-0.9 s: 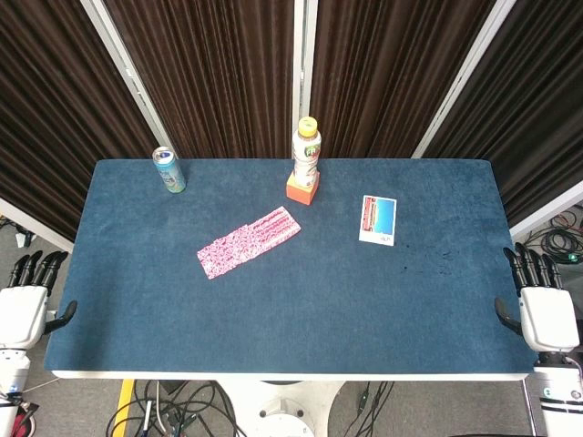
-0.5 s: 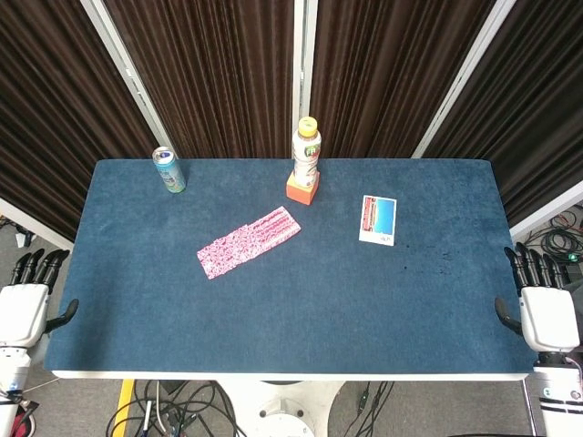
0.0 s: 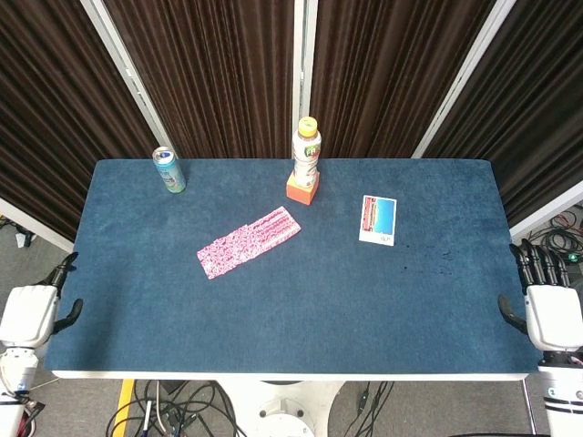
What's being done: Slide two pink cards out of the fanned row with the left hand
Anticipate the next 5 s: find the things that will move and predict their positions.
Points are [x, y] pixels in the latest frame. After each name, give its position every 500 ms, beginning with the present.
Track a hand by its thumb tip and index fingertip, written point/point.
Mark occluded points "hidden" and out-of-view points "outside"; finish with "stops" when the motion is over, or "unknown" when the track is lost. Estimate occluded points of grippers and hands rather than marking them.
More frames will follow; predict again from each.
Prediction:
pink patterned playing card: [212, 261] [212, 261] [212, 261] [212, 261] [212, 261] [209, 260] [206, 257] [194, 251] [189, 249] stops
left robot hand: [80, 300]/[77, 253] [101, 299]/[116, 268] [165, 308]/[188, 283] [189, 291]/[210, 266] [198, 285]/[217, 261] [188, 280]/[207, 256] [184, 278]/[203, 254] [175, 273]/[191, 248] [164, 265]/[177, 239] [166, 266]/[180, 240] [173, 272]/[189, 247]

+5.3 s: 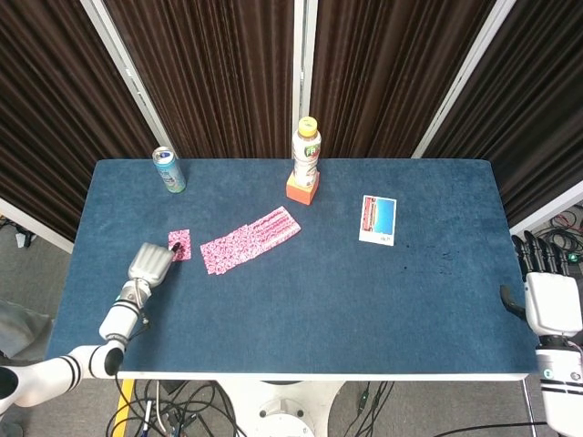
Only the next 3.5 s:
pink patterned playing card: [215, 258] [215, 258] [215, 258] [215, 258] [217, 275] [224, 300] [229, 321] [229, 321]
left robot hand: [165, 269]/[179, 244] [159, 261]/[172, 235] [190, 276]/[208, 251] [194, 279]/[211, 255] [196, 294]/[215, 272] [200, 319]/[222, 296] [200, 331]/[224, 307] [189, 303]/[214, 269]

